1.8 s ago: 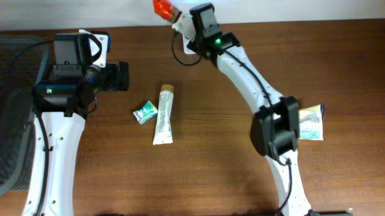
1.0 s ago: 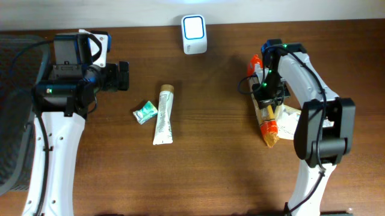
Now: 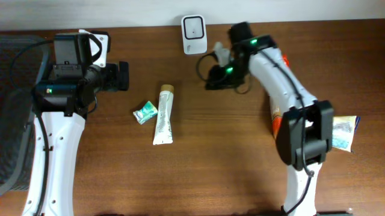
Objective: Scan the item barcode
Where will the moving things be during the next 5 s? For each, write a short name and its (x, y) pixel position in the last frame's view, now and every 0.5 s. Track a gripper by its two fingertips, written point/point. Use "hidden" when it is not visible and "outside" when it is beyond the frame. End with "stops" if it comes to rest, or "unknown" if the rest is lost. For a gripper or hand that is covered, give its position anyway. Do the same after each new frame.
white tube with gold cap: (164, 115) (165, 116) (196, 93) (213, 57) (217, 26) (208, 21) (212, 31) (231, 54) (250, 78) (261, 92) (261, 92)
small teal tissue pack: (145, 112) (145, 112) (145, 112) (145, 112) (145, 112) (145, 112) (145, 112) (145, 112) (145, 112) (145, 113) (152, 117)
robot's right gripper: (206, 88)/(216, 86) (163, 116)/(170, 116) (207, 75)/(207, 75) (210, 73)/(210, 73) (212, 14)/(213, 14) (208, 23)/(208, 23) (212, 35)/(212, 35) (248, 99)/(253, 99) (245, 91)/(246, 91) (141, 101)/(156, 93) (166, 113)/(177, 105)

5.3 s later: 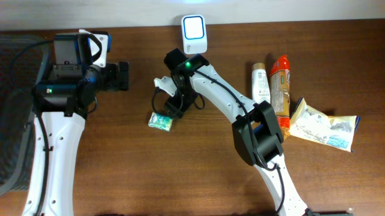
small teal tissue pack: (160, 122) (161, 122) (181, 91) (201, 59) (205, 53) hidden hidden hidden hidden (242, 98) (242, 98)
robot's right gripper: (170, 118)/(178, 107) (169, 123)/(169, 122) (208, 62)/(208, 62) (212, 62)/(212, 62) (209, 69)/(209, 69) (208, 15)/(209, 15) (206, 26)/(206, 26) (214, 44)/(215, 43) (243, 99)/(252, 97) (222, 64)/(257, 55) (259, 69)/(305, 56)

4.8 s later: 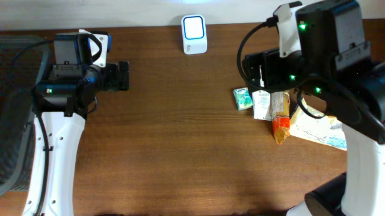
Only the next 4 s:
robot's left gripper: (89, 67)/(124, 69) (89, 67)/(124, 69) (89, 67)/(124, 69) (89, 67)/(124, 69) (89, 67)/(124, 69) (84, 91)/(122, 93) (96, 134)/(130, 135) stops
robot's right gripper: (244, 64)/(286, 52) (268, 41)/(313, 29) (268, 120)/(303, 113) (262, 134)/(293, 127) stops

